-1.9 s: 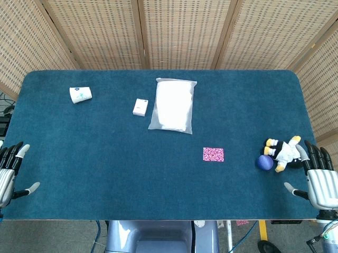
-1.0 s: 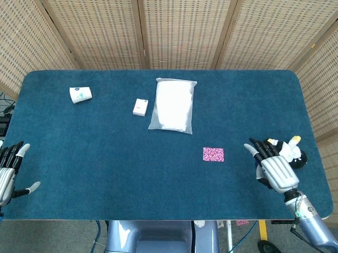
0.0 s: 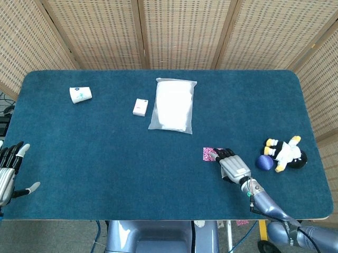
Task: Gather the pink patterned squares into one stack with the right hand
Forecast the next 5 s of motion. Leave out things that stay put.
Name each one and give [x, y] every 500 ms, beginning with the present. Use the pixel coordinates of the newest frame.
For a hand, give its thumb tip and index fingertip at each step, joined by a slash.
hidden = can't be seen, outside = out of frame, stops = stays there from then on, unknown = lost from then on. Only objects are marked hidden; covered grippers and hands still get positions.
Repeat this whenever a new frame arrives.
pink patterned square: [213, 154] [213, 154] [207, 172] [205, 180] stops
pink patterned square: [213, 154] [213, 154] [212, 158] [212, 159] [212, 159] [218, 164] [229, 172] [232, 173] stops
right robot hand: [222, 170]/[210, 153] [226, 171]/[214, 158] [223, 188]/[209, 175] [220, 184]/[204, 168] [218, 179]/[203, 164] [222, 183]/[209, 168] [232, 188]/[218, 172] [231, 180]/[221, 156] [219, 166]/[216, 143] [212, 161]/[211, 142] [210, 162]/[210, 144]

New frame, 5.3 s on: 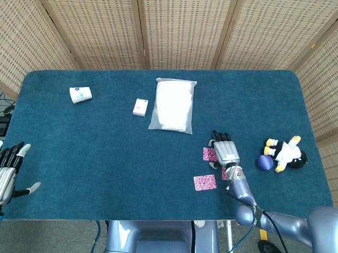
pink patterned square: [213, 154] [213, 154] [213, 154] [213, 154] [213, 154] [210, 158] [209, 166] [208, 181] [206, 182] stops
right robot hand: [210, 163]/[209, 145] [209, 163]/[209, 146] [210, 162]/[209, 147] [210, 161]/[209, 147] [210, 161]/[209, 147] [208, 165]/[207, 151] [207, 173]/[204, 158] [208, 189]/[204, 173] [205, 191]/[201, 175] [205, 191]/[201, 176] [205, 190]/[200, 173]

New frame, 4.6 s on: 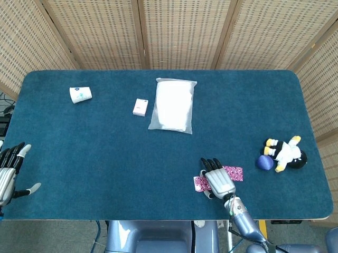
right robot hand: [205, 191]/[201, 176] [205, 190]/[200, 172] [213, 180]/[208, 161] [222, 181]/[219, 161] [226, 182]/[226, 165] [228, 181]/[227, 165] [229, 180]/[228, 165] [229, 181]/[228, 165] [229, 180]/[228, 166] [228, 180]/[227, 165] [225, 179]/[223, 164]

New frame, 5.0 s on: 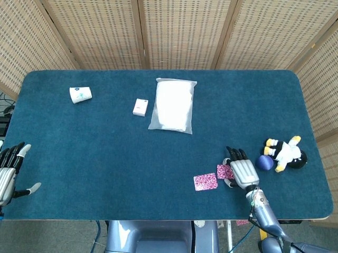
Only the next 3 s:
pink patterned square: [228, 172] [218, 177] [210, 181] [207, 182] stops
right robot hand: [225, 179]/[223, 164] [216, 184]/[213, 169] [209, 188]/[205, 173] [208, 190]/[204, 175] [207, 189]/[203, 175] [207, 190]/[203, 173] [214, 182]/[211, 161]

